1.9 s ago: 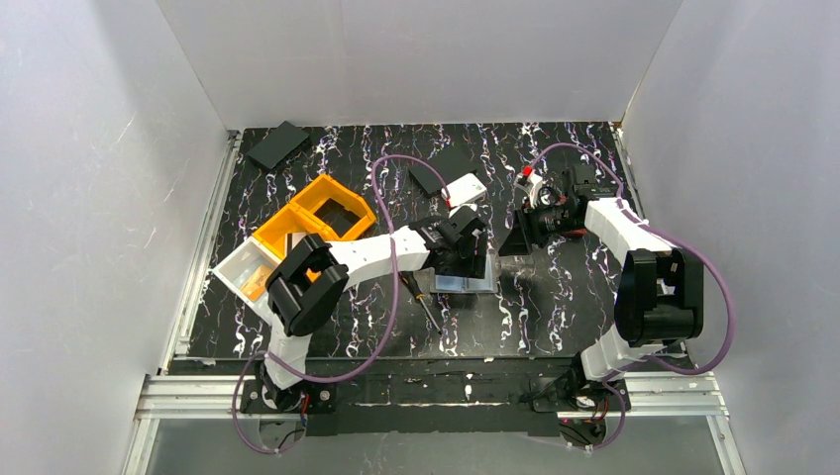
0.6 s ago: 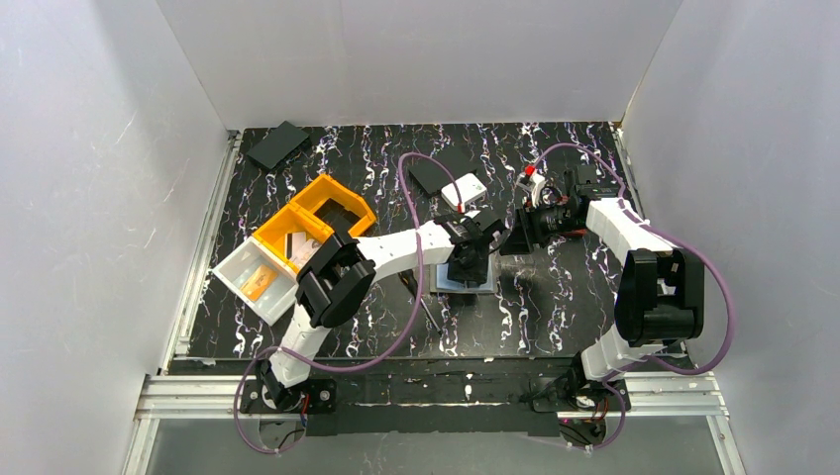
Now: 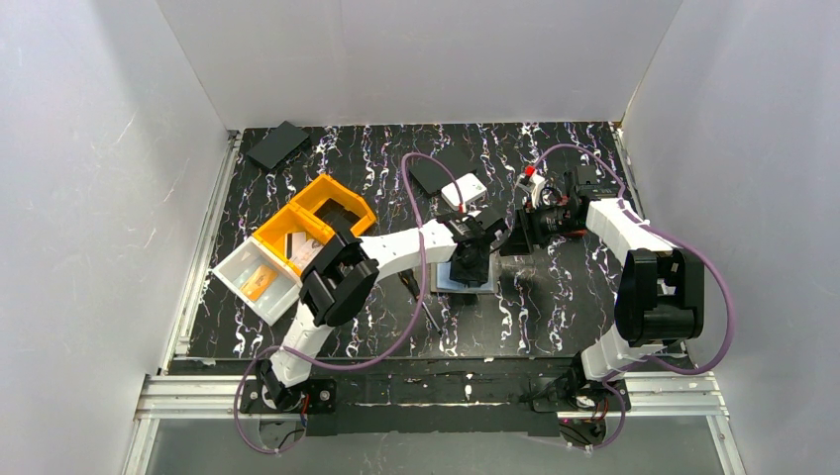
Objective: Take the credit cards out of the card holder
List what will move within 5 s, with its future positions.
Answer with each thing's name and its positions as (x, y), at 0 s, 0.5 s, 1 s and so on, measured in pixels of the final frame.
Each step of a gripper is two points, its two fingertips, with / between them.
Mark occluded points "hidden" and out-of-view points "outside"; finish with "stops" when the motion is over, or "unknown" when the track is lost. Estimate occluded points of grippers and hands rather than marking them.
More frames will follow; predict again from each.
red card: (572, 231) (572, 231) (572, 231) (572, 231) hidden hidden hidden (571, 203) hidden hidden hidden
robot's left gripper: (468, 282)/(478, 283) (469, 280)/(469, 280) (474, 280)/(474, 280) (474, 281)/(474, 281) (475, 282)/(475, 282) (469, 281)/(474, 280) (461, 280)/(469, 279) (449, 282)/(457, 282) (436, 290)/(444, 292) (431, 288)/(450, 290) (444, 284)/(459, 286)
robot's right gripper: (500, 252)/(508, 244) (496, 254)/(503, 248) (488, 271)/(493, 266) (493, 283)/(496, 278) (487, 281)/(491, 276) (479, 281)/(485, 275) (474, 281)/(480, 276) (468, 279)/(474, 276) (455, 283)/(461, 279) (443, 276)/(450, 270) (435, 269)/(440, 262)

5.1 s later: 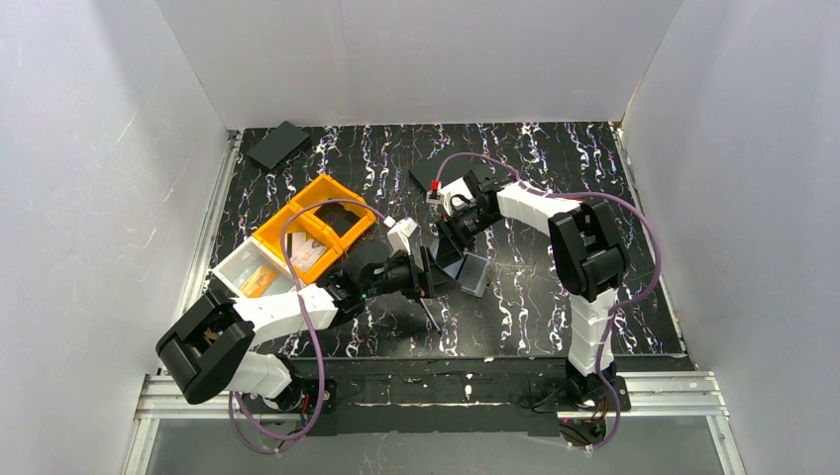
robot's left gripper: (444, 284)/(459, 286) (444, 285)/(458, 286) (450, 273)/(465, 273) (457, 268)/(471, 269) (451, 269)/(465, 271) (456, 275)/(466, 276) (463, 277)/(470, 277) stops
robot's right gripper: (435, 269)/(440, 262) (447, 280)/(449, 271) (479, 277)/(482, 264) (490, 262)/(494, 256) (479, 270)/(480, 268) stops

